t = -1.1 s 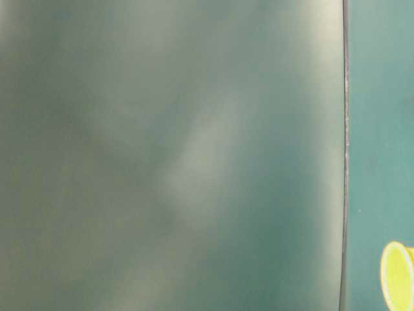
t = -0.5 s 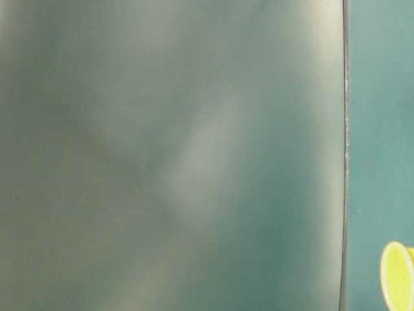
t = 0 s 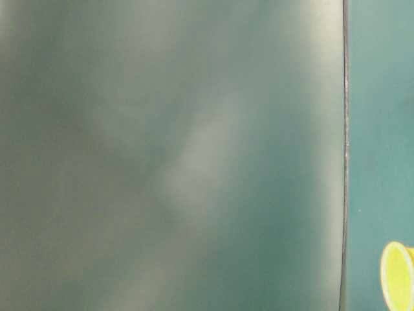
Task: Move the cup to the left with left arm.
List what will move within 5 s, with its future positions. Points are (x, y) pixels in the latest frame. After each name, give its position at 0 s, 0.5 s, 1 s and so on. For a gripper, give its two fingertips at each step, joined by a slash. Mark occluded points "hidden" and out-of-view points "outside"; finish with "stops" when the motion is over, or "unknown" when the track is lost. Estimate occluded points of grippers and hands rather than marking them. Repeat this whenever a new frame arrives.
yellow plastic cup: (406, 277) (406, 277) (406, 277) (406, 277) (406, 277) (406, 277) (400, 276) (390, 286) hidden hidden hidden
black robot gripper: outside outside outside outside (413, 279)/(413, 305) (413, 257)/(413, 292) (413, 251)/(413, 285) (410, 260)/(413, 292) outside outside outside

